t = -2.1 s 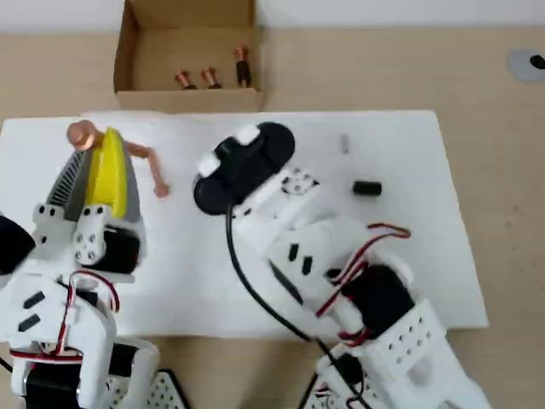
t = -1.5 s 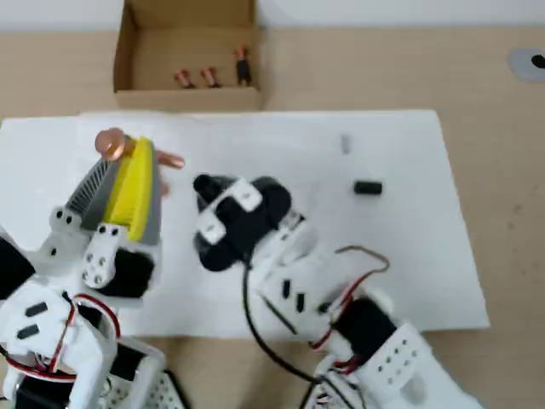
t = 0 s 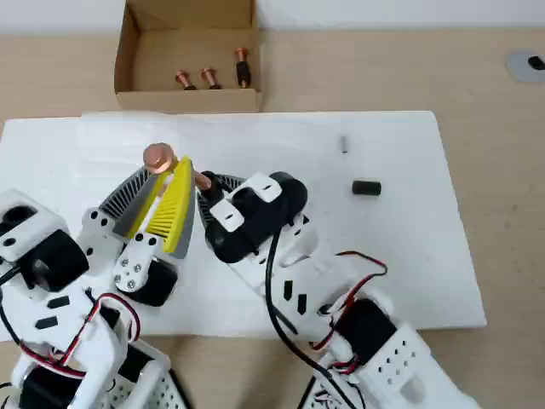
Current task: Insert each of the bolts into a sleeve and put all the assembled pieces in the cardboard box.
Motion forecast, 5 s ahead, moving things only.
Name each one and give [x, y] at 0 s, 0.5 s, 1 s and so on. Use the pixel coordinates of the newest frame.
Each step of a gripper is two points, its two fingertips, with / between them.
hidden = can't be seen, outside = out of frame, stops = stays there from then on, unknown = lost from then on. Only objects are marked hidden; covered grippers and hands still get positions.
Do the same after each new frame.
copper bolt: [181, 169] [188, 169] [196, 169] [205, 173] [214, 180] [224, 175] [234, 162] [241, 154] hidden hidden hidden
black sleeve: [210, 186] [214, 187] [218, 188] [220, 189] [220, 190] hidden hidden hidden hidden hidden hidden
left gripper: [169, 159]/[186, 158] [176, 158]/[195, 157] [184, 157]/[204, 157] [194, 157]/[215, 159] [206, 158]/[227, 164] [190, 163]/[219, 171] [155, 170]/[198, 180] [117, 173]/[164, 179] [75, 168]/[111, 164] [52, 173]/[82, 162] [59, 187]/[89, 176]
right gripper: [200, 193]/[217, 176] [205, 194]/[220, 175] [210, 195]/[222, 175] [214, 197]/[226, 176] [216, 199]/[231, 179] [220, 190]/[237, 173] [225, 175]/[244, 161] [226, 143]/[245, 132] [219, 87]/[236, 80] [219, 63]/[236, 59] [218, 79]/[242, 72]

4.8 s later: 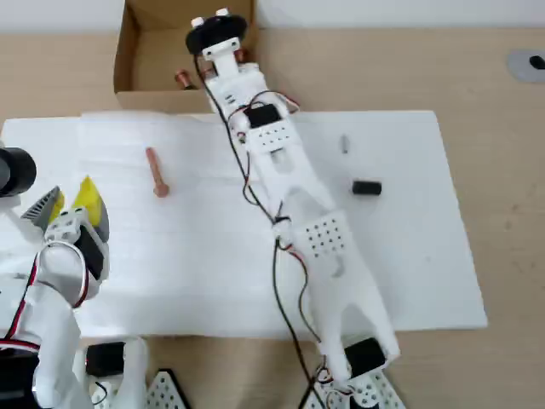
left gripper: [59, 187]/[88, 176] [60, 187]/[91, 176] [89, 178]/[117, 166] [109, 205]/[143, 187] [112, 219]/[150, 205] [110, 214]/[151, 200] [108, 212]/[153, 196] stops
right gripper: [224, 80]/[241, 75] [209, 78]/[243, 66] [310, 86]/[343, 80] [369, 109]/[402, 104] [364, 159]/[396, 146] [363, 196]/[393, 171] [357, 190]/[386, 167] [350, 196]/[379, 170] [345, 203]/[373, 174] [347, 213]/[370, 180] [348, 215]/[364, 191]

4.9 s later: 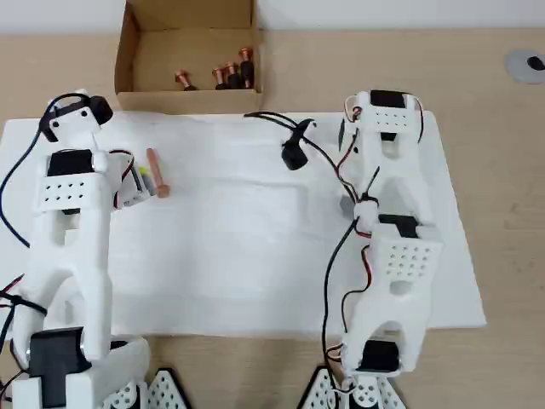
copper bolt: [158, 173] [158, 173] [158, 173] [158, 173] [158, 173] [146, 177] [131, 181] [135, 175] [137, 172] [128, 164] [113, 150]
left gripper: [108, 211]/[153, 194] [107, 210]/[152, 193] [104, 209]/[148, 189] [116, 211]/[157, 191] [128, 213]/[165, 195] [126, 201]/[165, 186] [117, 185]/[160, 166] [121, 187]/[159, 168] [125, 190]/[150, 176] [117, 180]/[134, 171] [103, 163]/[116, 157]
right gripper: [348, 215]/[364, 191] [345, 215]/[361, 193] [325, 191]/[341, 175] [320, 188]/[335, 172] [315, 186]/[330, 170] [315, 186]/[330, 171] [315, 187]/[330, 172] [315, 189]/[330, 174] [315, 189]/[330, 174] [317, 195]/[333, 179] [321, 203]/[337, 188]

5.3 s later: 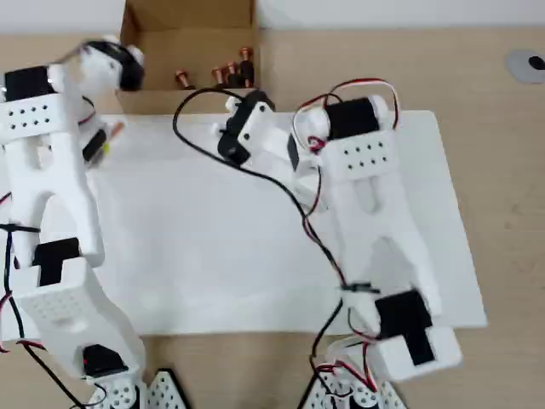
copper bolt: [104, 142] [117, 227] [118, 230] [118, 230] [120, 230] [119, 228] [116, 223] hidden hidden hidden hidden
left gripper: [94, 153]/[106, 148] [116, 228]/[129, 227] [107, 226]/[151, 222] [102, 221]/[116, 215] [95, 238]/[114, 210] [108, 249]/[119, 223] [109, 247]/[121, 221] [111, 241]/[123, 219] [109, 232]/[120, 217] [105, 225]/[115, 214] [88, 205]/[103, 193]
right gripper: [324, 209]/[339, 193] [333, 239]/[348, 223] [338, 257]/[353, 242] stops

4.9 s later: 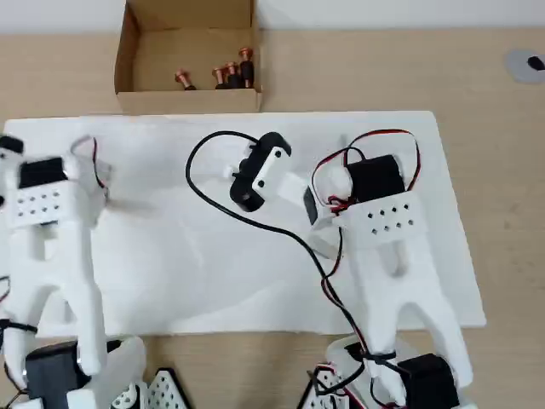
copper bolt: hidden hidden [87, 196] [91, 193] [95, 189] stops
left gripper: [89, 206]/[102, 195] [84, 201]/[106, 183] [79, 195]/[110, 171] [87, 200]/[120, 173] [97, 208]/[131, 178] [105, 201]/[136, 173] [93, 203]/[123, 173] [85, 211]/[113, 182] [85, 212]/[108, 191] [86, 213]/[108, 192] [86, 208]/[108, 187]

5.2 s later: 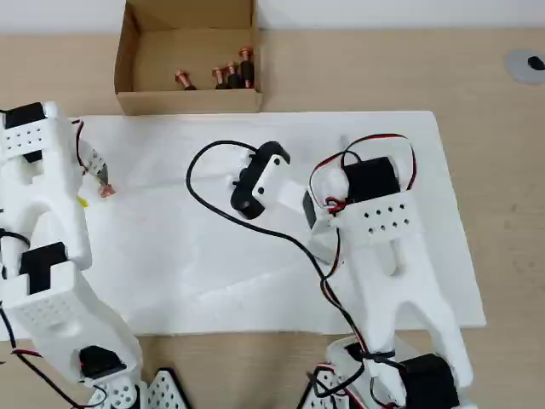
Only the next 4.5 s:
copper bolt: [96, 187] [96, 187] [83, 166] [70, 144] [58, 124] hidden hidden hidden hidden [49, 172]
left gripper: [86, 205]/[107, 185] [100, 210]/[119, 189] [85, 184]/[105, 164] [68, 155]/[89, 137] [49, 132]/[72, 116] [23, 146]/[48, 130] [34, 164]/[61, 145] [47, 183]/[77, 159] [56, 197]/[90, 170] [48, 187]/[83, 164]
right gripper: [337, 262]/[353, 247] [337, 262]/[353, 247] [337, 264]/[352, 249] [337, 265]/[352, 250] [337, 267]/[352, 252] [343, 273]/[358, 258] [345, 279]/[360, 263] [347, 284]/[362, 269] [348, 289]/[364, 273] [348, 289]/[364, 273]

